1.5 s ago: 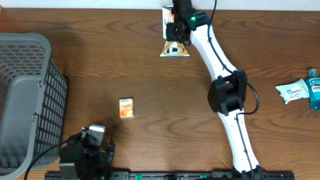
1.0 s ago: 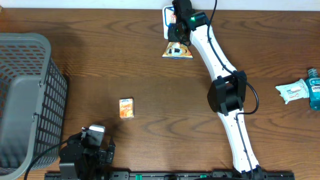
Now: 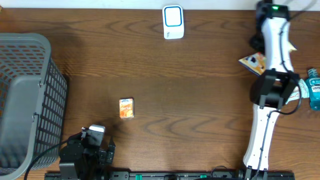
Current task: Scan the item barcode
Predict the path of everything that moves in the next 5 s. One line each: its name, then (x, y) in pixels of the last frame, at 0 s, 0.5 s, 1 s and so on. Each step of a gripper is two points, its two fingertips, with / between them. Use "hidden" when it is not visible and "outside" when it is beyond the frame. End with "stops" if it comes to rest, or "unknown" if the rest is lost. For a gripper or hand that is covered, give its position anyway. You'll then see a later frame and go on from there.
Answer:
yellow snack bag: (267, 53) (278, 59) (288, 66) (292, 69) stops
small orange tissue pack: (126, 108) (126, 108) (126, 108) (126, 108) (126, 108) (126, 108) (126, 108) (126, 108) (129, 107) (131, 107) (134, 106)
robot's right gripper: (268, 54)/(268, 54) (284, 62)/(284, 62) (305, 53)/(306, 71) (274, 29)/(288, 49) (173, 53)/(187, 56) (140, 96)/(149, 94) (126, 110)/(136, 107) (128, 109)/(135, 108) (129, 109)/(129, 109) (127, 112)/(127, 112) (138, 105)/(138, 105)

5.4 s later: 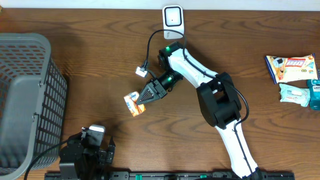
yellow snack bag: (292, 69) (292, 69) (292, 69) (292, 69) (292, 69) (292, 69) (292, 69) (292, 69) (292, 69) (298, 66) (301, 66)
small orange tissue pack: (134, 104) (138, 109) hidden hidden hidden hidden hidden (210, 37) hidden (273, 81) (279, 82)
robot's right gripper: (137, 102)/(137, 102) (141, 108)/(141, 108) (157, 126)/(157, 126) (170, 101)/(170, 101) (184, 40)/(184, 40) (187, 8)/(187, 8) (182, 15)/(182, 15) (211, 35)/(211, 35) (266, 64)/(266, 64) (277, 78)/(277, 78) (271, 76)/(293, 87)

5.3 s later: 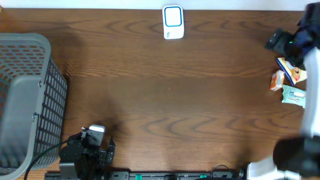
robot's right gripper: (270, 43)/(295, 58) (286, 69)/(318, 86) (277, 106)/(309, 125) (276, 107)/(314, 118) (261, 133)/(307, 127) (240, 128)/(280, 106) (228, 112)/(262, 95) (222, 109)/(253, 94) (222, 104)/(251, 93) (235, 97)/(265, 94) (237, 100)/(264, 102)

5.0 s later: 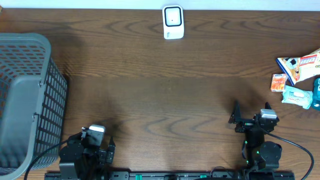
robot's left gripper: (84, 132)/(111, 138) (84, 132)/(111, 138) (84, 132)/(111, 138) (84, 132)/(111, 138) (85, 132)/(111, 139) (90, 112)/(117, 121) (93, 108)/(119, 112) (86, 104)/(113, 106) (84, 102)/(110, 102) stops

